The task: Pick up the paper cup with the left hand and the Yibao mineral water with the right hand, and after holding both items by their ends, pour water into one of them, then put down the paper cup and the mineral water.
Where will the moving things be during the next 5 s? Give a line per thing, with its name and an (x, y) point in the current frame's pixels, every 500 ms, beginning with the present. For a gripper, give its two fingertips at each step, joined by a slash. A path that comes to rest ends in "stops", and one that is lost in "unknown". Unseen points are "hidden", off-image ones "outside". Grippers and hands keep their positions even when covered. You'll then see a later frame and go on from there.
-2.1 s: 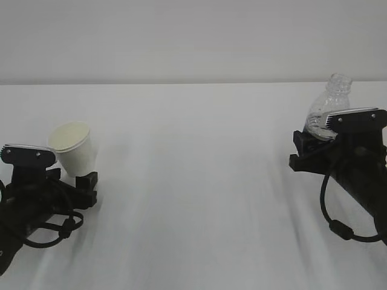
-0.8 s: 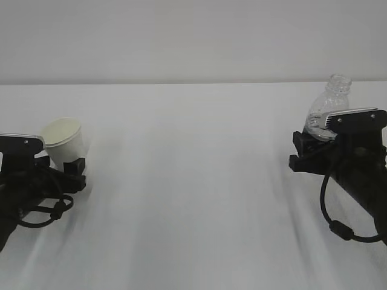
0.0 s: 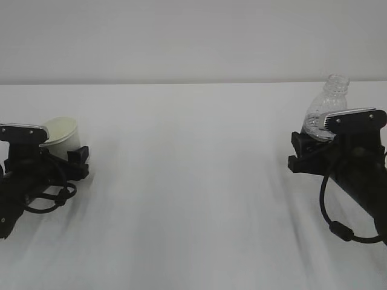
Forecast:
white paper cup: (63, 145) (65, 145) (65, 144) (73, 127) (89, 117) (102, 119) (114, 126) (122, 138) (126, 143) (135, 151) (155, 165)
clear plastic water bottle: (321, 123) (319, 124) (319, 124) (319, 123) (318, 120) (317, 113) (315, 108) (310, 108) (301, 112) (294, 117) (291, 119)
robot's left gripper: (62, 149)/(88, 151) (65, 146)/(90, 149) (67, 147)/(88, 148) (76, 127)/(96, 130) (102, 123)/(119, 128) (116, 124)/(132, 132) (129, 129)/(142, 139) (141, 144)/(151, 156) (147, 150)/(154, 164) (159, 160)/(166, 178) (171, 166)/(177, 188)
robot's right gripper: (295, 139)/(321, 134) (294, 140)/(320, 136) (294, 141)/(320, 136) (293, 141)/(319, 136) (294, 134)/(320, 129) (291, 129)/(317, 123) (288, 126)/(314, 119) (283, 127)/(309, 119) (274, 132)/(298, 122) (267, 137)/(290, 126) (264, 139)/(287, 128)

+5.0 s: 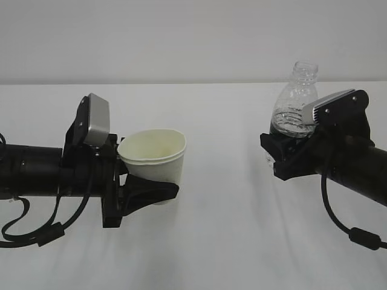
white paper cup: (154, 164) (168, 169) (179, 175) (187, 180) (191, 184) (194, 187) (197, 190) stops
clear plastic water bottle: (291, 118) (290, 120) (287, 123) (284, 124) (283, 120) (282, 116) (278, 113) (269, 110) (263, 105) (259, 106) (257, 109)
robot's left gripper: (171, 167)/(177, 189) (186, 170)/(193, 193) (201, 182)/(207, 208) (202, 182)/(209, 208) (202, 182)/(209, 207) (204, 184)/(211, 210) (213, 192)/(219, 220) stops
robot's right gripper: (265, 139)/(287, 128) (263, 140)/(285, 129) (260, 142)/(282, 131) (255, 146)/(276, 133) (257, 132)/(279, 118) (260, 134)/(282, 120) (252, 138)/(271, 121) (246, 139)/(263, 118) (241, 133)/(256, 110) (239, 132)/(253, 106) (241, 133)/(252, 105)

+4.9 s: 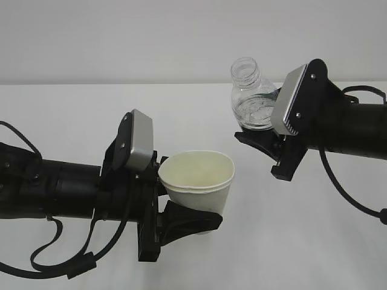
white paper cup: (197, 190) (197, 190) (197, 189) (197, 188) (198, 188) (201, 190) (208, 197) (211, 200) stops
clear plastic water bottle: (258, 109) (256, 109) (254, 99) (253, 102) (253, 103) (252, 104) (252, 105) stops
robot's left gripper: (213, 192)/(219, 220) (213, 192)/(219, 220) (213, 192)/(219, 220) (213, 191)/(219, 219) (214, 190)/(220, 219) (215, 189)/(221, 218) (229, 202)/(234, 234) stops
robot's right gripper: (240, 133)/(252, 105) (241, 131)/(251, 101) (240, 121)/(249, 90) (241, 121)/(248, 90) (240, 120)/(246, 88) (239, 119)/(243, 86) (238, 118)/(242, 85) (237, 117)/(240, 83) (237, 116)/(238, 82) (237, 113)/(237, 79) (236, 110)/(235, 76)

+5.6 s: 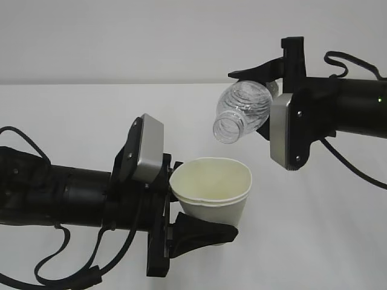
robot's right gripper: (235, 109)/(234, 76) (236, 108)/(234, 75) (235, 106)/(231, 73) (234, 105)/(230, 72) (233, 104)/(229, 71) (232, 102)/(228, 71) (232, 101)/(228, 71) (230, 99)/(227, 69) stops

